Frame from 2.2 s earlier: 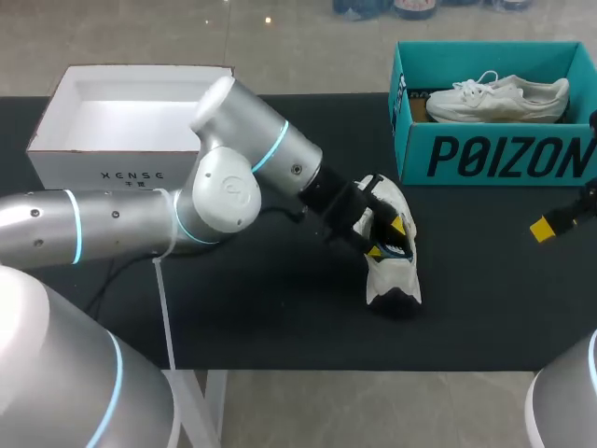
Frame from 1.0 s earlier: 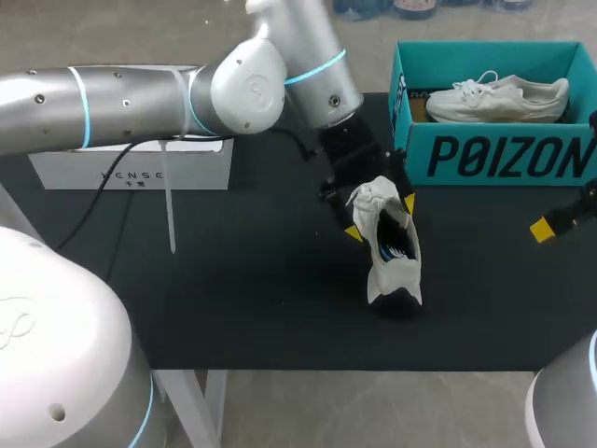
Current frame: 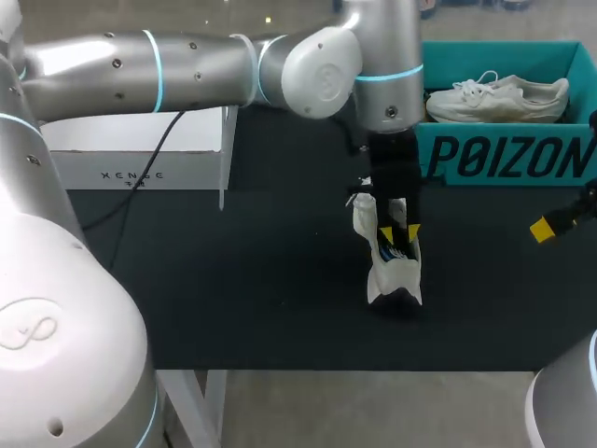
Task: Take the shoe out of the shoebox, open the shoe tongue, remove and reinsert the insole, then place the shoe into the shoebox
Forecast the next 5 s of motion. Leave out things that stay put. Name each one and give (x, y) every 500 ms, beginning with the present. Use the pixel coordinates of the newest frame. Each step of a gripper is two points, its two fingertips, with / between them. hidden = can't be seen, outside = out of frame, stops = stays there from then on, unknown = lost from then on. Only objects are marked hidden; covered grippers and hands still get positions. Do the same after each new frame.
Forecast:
robot's left gripper: (408, 239)/(391, 241) (400, 253)/(400, 253) (400, 270)/(400, 270) (397, 269)/(397, 269) (401, 282)/(401, 282) (398, 268)/(398, 268) (396, 275)/(396, 275) (397, 278)/(397, 278) (389, 249)/(389, 249) (387, 234)/(387, 234) (398, 234)/(392, 235)

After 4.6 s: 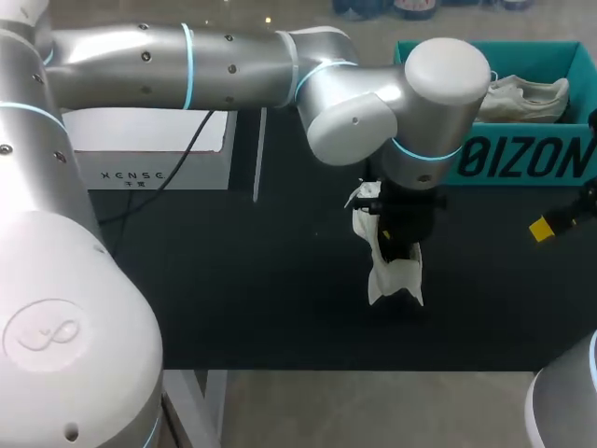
robot's left gripper: (388, 234)/(388, 234) (402, 235)/(388, 237) (415, 240)/(371, 243) (414, 225)/(369, 230) (413, 198)/(367, 204) (412, 177)/(364, 185) (393, 177)/(377, 180) (392, 203)/(392, 203) (389, 225)/(389, 225) (381, 223)/(371, 232) (388, 211)/(359, 240)

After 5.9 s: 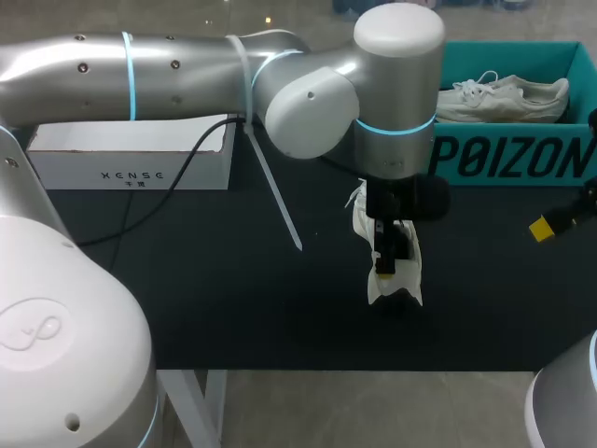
white sneaker with black markings: (389, 245) (389, 245) (389, 245) (389, 245) (388, 244) (380, 238) (364, 223) (330, 215) (319, 207) (313, 202) (285, 174)
dark insole with blue edge: (390, 247) (390, 247) (390, 247) (390, 247) (389, 247) (388, 246) hidden hidden hidden (312, 207) (284, 182)
robot's left gripper: (385, 239)/(385, 278) (401, 248)/(405, 285) (402, 259)/(408, 295) (399, 260)/(405, 296) (400, 272)/(401, 282) (398, 276)/(398, 279) (373, 254)/(372, 257) (314, 243)/(312, 246) (291, 232)/(289, 235) (289, 233)/(287, 235) (255, 195)/(252, 197)

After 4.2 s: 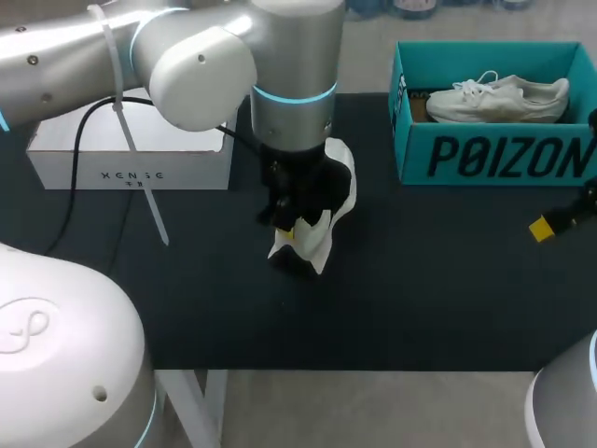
white sneaker with black markings: (314, 204) (312, 201) (267, 157) (198, 135) (182, 127) (165, 118) (149, 109) (130, 110) (122, 112) (122, 116) (122, 119)
dark insole with blue edge: hidden (312, 207) (265, 165) (194, 142) (178, 133) (161, 125) (145, 117) (127, 117) (121, 119) (121, 122) (121, 126)
robot's left gripper: (289, 233)/(287, 235) (284, 228)/(282, 231) (219, 172)/(216, 174) (131, 131)/(126, 132) (90, 117)/(86, 119) (89, 119)/(85, 120) (69, 102)/(65, 103) (39, 89)/(35, 88) (34, 77)/(30, 76) (40, 85)/(36, 85) (47, 95)/(44, 94)

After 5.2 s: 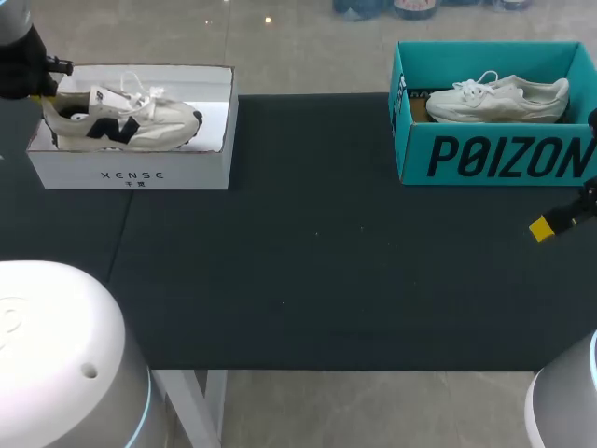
white sneaker with black markings: (122, 120) (124, 133) (125, 142) stops
dark insole with blue edge: (121, 127) (124, 140) (125, 150) stops
robot's left gripper: (50, 101)/(47, 101) (56, 120)/(52, 120) (57, 130)/(54, 130) (66, 126)/(50, 124) (80, 106)/(39, 104) stops
robot's right gripper: (535, 236)/(570, 221) (535, 236)/(570, 221) (535, 236)/(570, 221) (535, 236)/(570, 221) (535, 236)/(570, 221) (535, 236)/(570, 221) (535, 236)/(570, 221) (552, 204)/(593, 190) (558, 152)/outside (535, 110)/(581, 107) (529, 96)/(574, 93)

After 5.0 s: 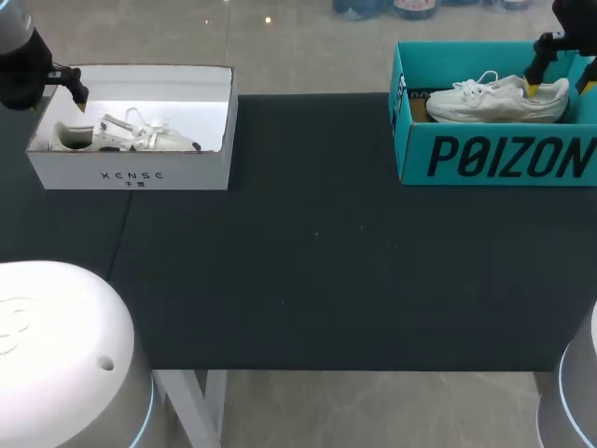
robot's right gripper: (529, 96)/(574, 93) (531, 92)/(576, 89) (528, 85)/(573, 92) (537, 80)/(579, 88) (538, 82)/(580, 90) (534, 82)/(575, 88) (534, 87)/(574, 91) stops

